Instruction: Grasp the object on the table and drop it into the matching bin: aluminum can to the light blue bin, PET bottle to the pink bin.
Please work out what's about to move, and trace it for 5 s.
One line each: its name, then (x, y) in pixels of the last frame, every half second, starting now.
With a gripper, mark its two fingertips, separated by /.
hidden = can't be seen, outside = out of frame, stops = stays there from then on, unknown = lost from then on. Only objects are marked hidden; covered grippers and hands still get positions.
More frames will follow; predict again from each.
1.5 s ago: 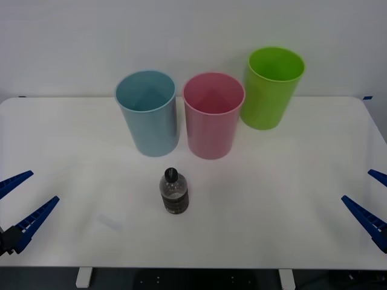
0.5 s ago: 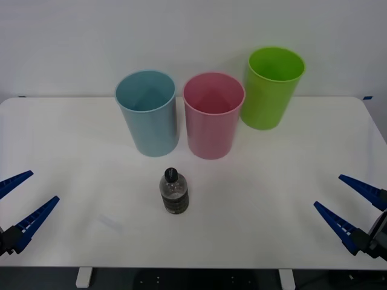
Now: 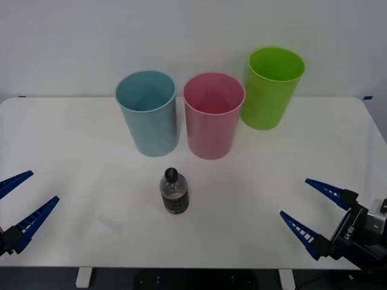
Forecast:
PET bottle with black cap and label: (174, 192) (174, 192) (174, 192) (174, 192) (174, 192) (174, 192) (174, 192) (174, 192) (182, 187) (191, 180) (201, 173)
robot's right gripper: (283, 212)/(306, 182) (252, 216)/(275, 186) (223, 216)/(245, 185) (198, 210)/(219, 180) (182, 209)/(204, 180) (167, 209)/(191, 180) (158, 206)/(183, 178) (156, 203)/(180, 177) (166, 192)/(171, 186) (173, 184)/(178, 179) (191, 172)/(196, 167)

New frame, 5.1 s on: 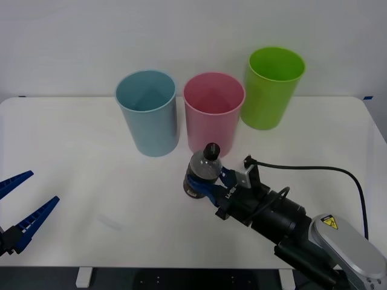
PET bottle with black cap and label: (202, 172) (221, 148) (240, 123) (238, 99) (232, 75) (227, 53) (220, 52) (208, 84) (205, 103) (207, 109) (210, 116)
robot's right gripper: (194, 170)/(199, 165) (217, 150)/(222, 145) (228, 120)/(234, 115) (230, 86)/(236, 81) (229, 62)/(235, 58) (216, 54)/(221, 51) (208, 53)/(214, 50) (199, 59)/(222, 44) (199, 68)/(228, 47) (219, 89)/(248, 65) (249, 116)/(276, 88)

